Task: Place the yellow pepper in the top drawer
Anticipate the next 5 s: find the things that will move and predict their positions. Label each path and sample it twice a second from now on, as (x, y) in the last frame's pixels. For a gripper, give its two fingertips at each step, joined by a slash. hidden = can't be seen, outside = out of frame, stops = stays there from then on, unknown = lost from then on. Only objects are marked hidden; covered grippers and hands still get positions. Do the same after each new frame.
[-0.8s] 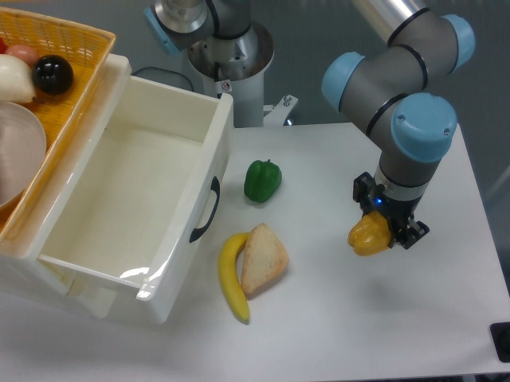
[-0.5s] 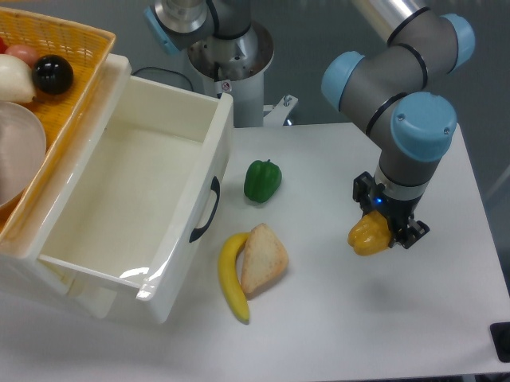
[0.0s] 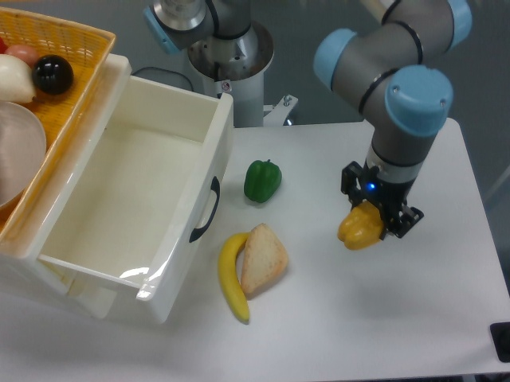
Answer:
yellow bell pepper: (361, 226) (327, 195) (258, 169) (206, 154) (166, 161) (141, 171) (124, 180) (123, 190) (122, 195) (129, 221) (141, 222)
gripper: (377, 231)/(367, 222) (341, 199)/(330, 191) (273, 176)/(261, 168) (215, 158)/(203, 149) (179, 171)/(167, 162) (144, 175)/(133, 166) (140, 186)/(130, 178) (139, 195)/(128, 187) (140, 201)/(127, 190) (152, 209)/(122, 185) (151, 209)/(119, 183)

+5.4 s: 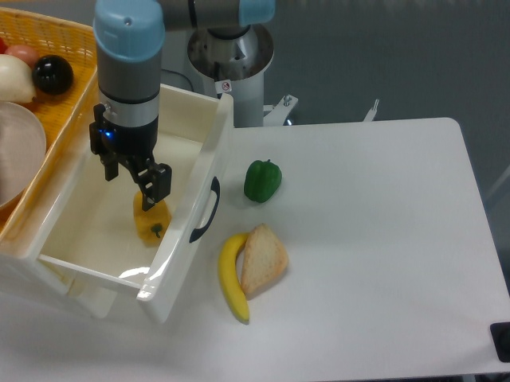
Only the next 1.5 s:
gripper: (146, 208)/(112, 181) (195, 211)/(150, 184) (278, 214)/(227, 193) (342, 229)/(295, 207)

